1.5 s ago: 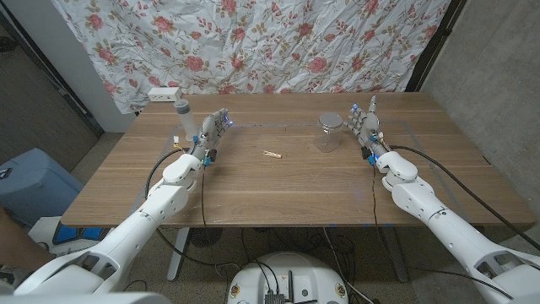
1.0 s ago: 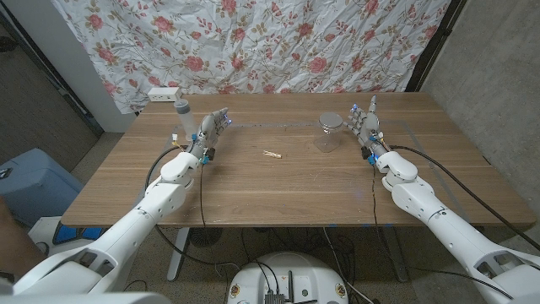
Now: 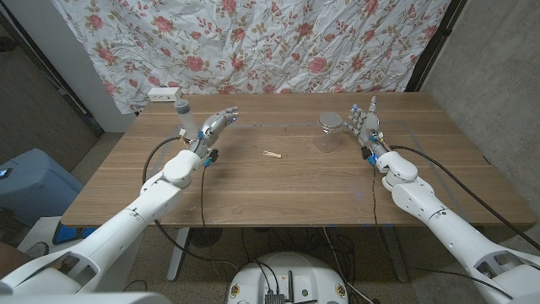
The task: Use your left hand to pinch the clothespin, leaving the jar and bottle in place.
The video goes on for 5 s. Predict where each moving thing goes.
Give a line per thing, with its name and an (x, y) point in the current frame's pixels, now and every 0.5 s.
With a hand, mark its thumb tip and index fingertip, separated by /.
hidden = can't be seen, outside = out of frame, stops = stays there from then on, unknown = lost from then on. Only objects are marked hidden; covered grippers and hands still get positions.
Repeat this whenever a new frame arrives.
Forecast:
left robot hand: (237, 113)/(237, 107) (246, 119)/(245, 109) (256, 124)/(253, 111) (257, 130)/(260, 116) (257, 136)/(264, 120) (258, 141)/(268, 124) (260, 144)/(270, 127) (262, 148)/(273, 131) (265, 152)/(276, 135) (266, 155)/(276, 138) (264, 156)/(274, 141)

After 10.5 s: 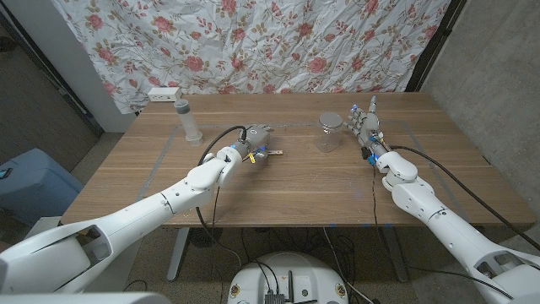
wooden clothespin: (273, 153) (274, 149) (274, 146) (273, 143) (273, 140) (272, 138) stops
left robot hand: (267, 155)/(267, 149) (267, 152)/(267, 147) (266, 148)/(267, 143) (265, 146)/(265, 141) stops

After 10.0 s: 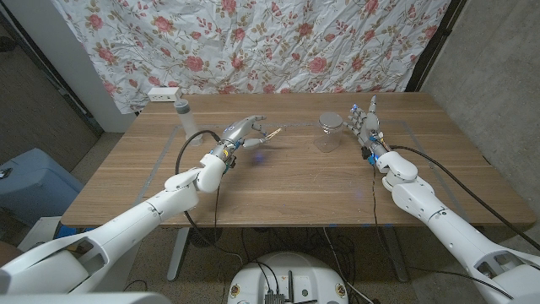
wooden clothespin: (273, 134) (273, 133) (272, 135) (271, 137) (270, 139) (267, 144) (264, 147) (262, 151) (262, 153) stops
left robot hand: (266, 140)/(265, 135) (265, 139)/(264, 134) (263, 140)/(263, 135) (262, 141)/(262, 137) (261, 144)/(262, 139) (258, 148)/(260, 143) (255, 151)/(256, 146) (254, 155)/(254, 150) stops

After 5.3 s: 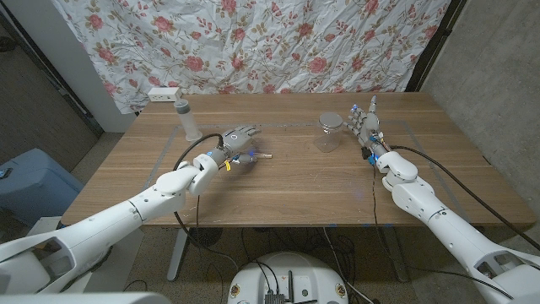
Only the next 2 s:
left robot hand: (254, 160)/(255, 149) (255, 157)/(256, 144) (255, 149)/(256, 134) (252, 141)/(251, 126) (249, 132)/(245, 119)

